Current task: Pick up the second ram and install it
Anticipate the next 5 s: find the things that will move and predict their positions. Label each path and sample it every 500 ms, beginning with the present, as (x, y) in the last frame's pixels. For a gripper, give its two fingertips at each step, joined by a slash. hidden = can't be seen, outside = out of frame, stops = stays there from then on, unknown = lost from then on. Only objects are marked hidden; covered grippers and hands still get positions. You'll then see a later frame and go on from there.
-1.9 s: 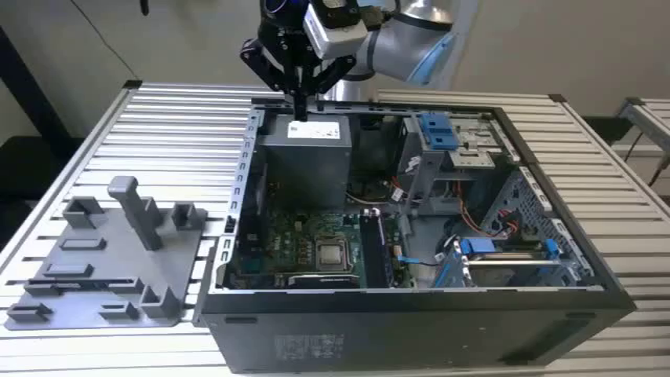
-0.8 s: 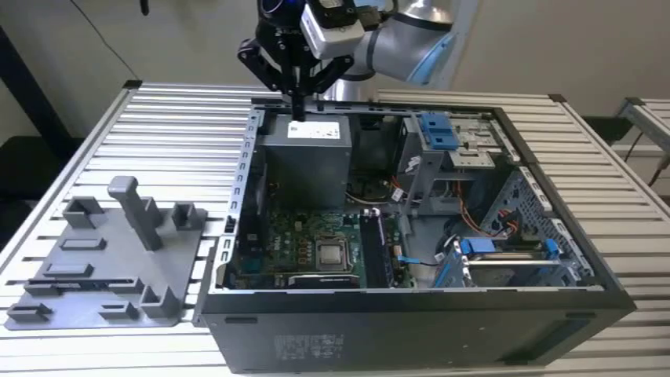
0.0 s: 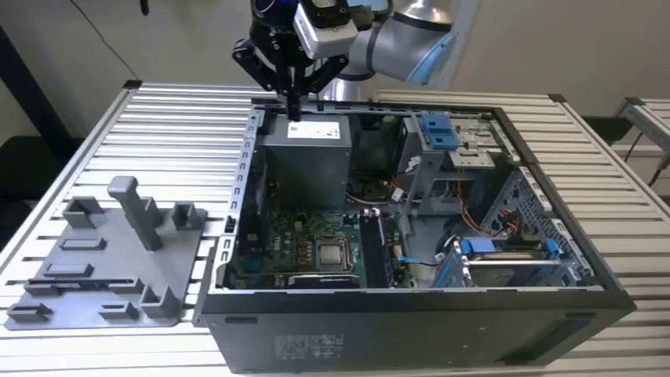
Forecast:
gripper: (294, 117)/(293, 117) (290, 117)/(290, 117) (285, 117)/(285, 117) (278, 117)/(278, 117) (273, 117)/(272, 117) (267, 117)/(266, 117) (261, 117)/(260, 117) (255, 117)/(254, 117) (249, 117)/(248, 117) (244, 117)/(243, 117) (238, 117)/(238, 117)

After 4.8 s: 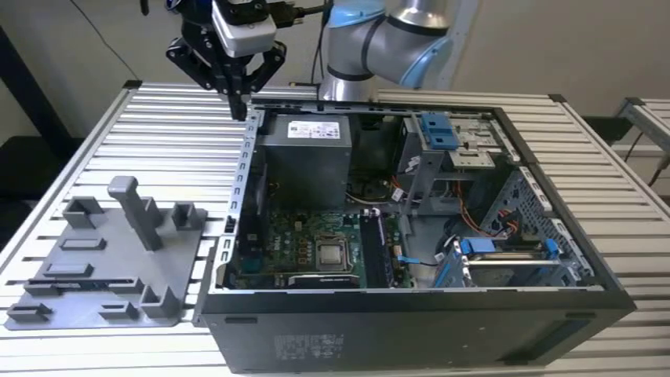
gripper: (240, 117)/(240, 117) (234, 117)/(234, 117) (224, 117)/(223, 117) (211, 117)/(211, 117) (199, 117)/(199, 117) (190, 117)/(189, 117) (181, 117)/(181, 117) (172, 117)/(172, 117) (163, 117)/(163, 117) (152, 117)/(152, 117) (141, 117)/(140, 117)

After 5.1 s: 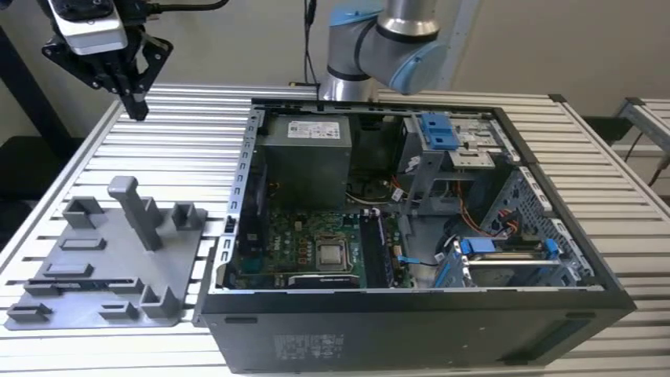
gripper: (139, 117)/(138, 117) (127, 118)/(127, 118) (116, 118)/(115, 118) (104, 118)/(104, 118) (93, 118)/(93, 118) (82, 118)/(82, 118) (71, 118)/(71, 118) (64, 118)/(64, 118) (64, 118)/(63, 118) (63, 119)/(62, 119) (60, 123)/(60, 123)

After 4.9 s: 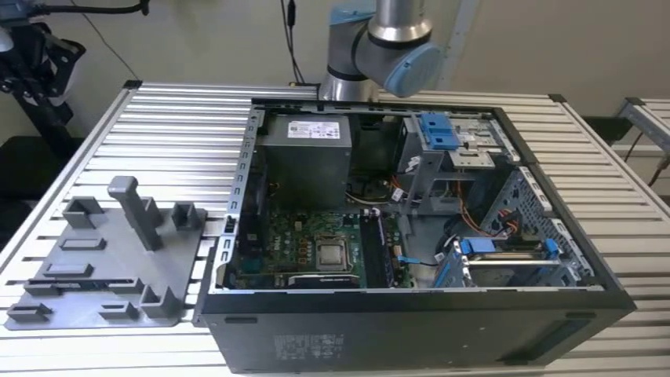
gripper: (61, 122)/(60, 122) (58, 126)/(58, 126) (55, 130)/(55, 130) (52, 134)/(52, 134) (49, 139)/(48, 139) (44, 145)/(43, 145) (38, 152)/(37, 152) (32, 160)/(31, 160) (25, 169)/(24, 169) (18, 178)/(17, 178) (16, 181)/(15, 181)

